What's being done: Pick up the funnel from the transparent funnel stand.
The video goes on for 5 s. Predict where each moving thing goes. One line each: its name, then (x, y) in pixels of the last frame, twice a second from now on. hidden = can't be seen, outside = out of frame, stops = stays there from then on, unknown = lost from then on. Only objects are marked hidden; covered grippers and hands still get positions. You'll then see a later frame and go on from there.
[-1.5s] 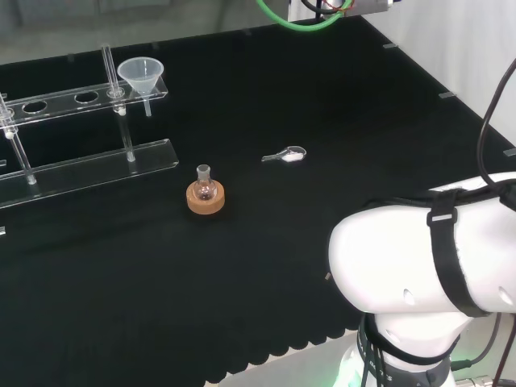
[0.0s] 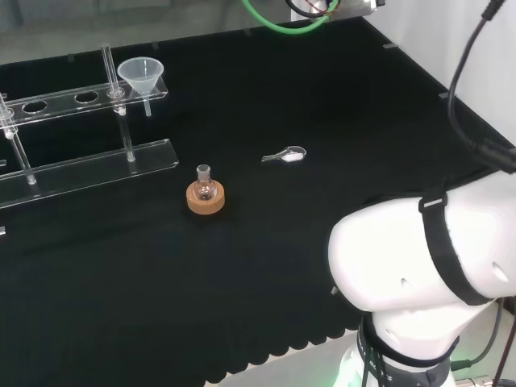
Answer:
robot's hand: outside outside outside (185, 3) (162, 11) (139, 30) (124, 44) (123, 54) (124, 63) (128, 72) (135, 84)

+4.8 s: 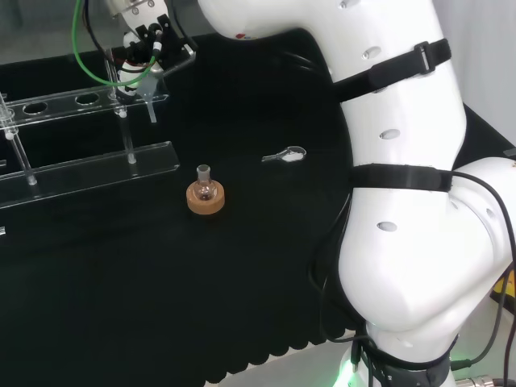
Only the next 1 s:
translucent plastic funnel: (144, 83) (145, 69) (145, 60)
robot's hand: (131, 78) (140, 78) (141, 52)

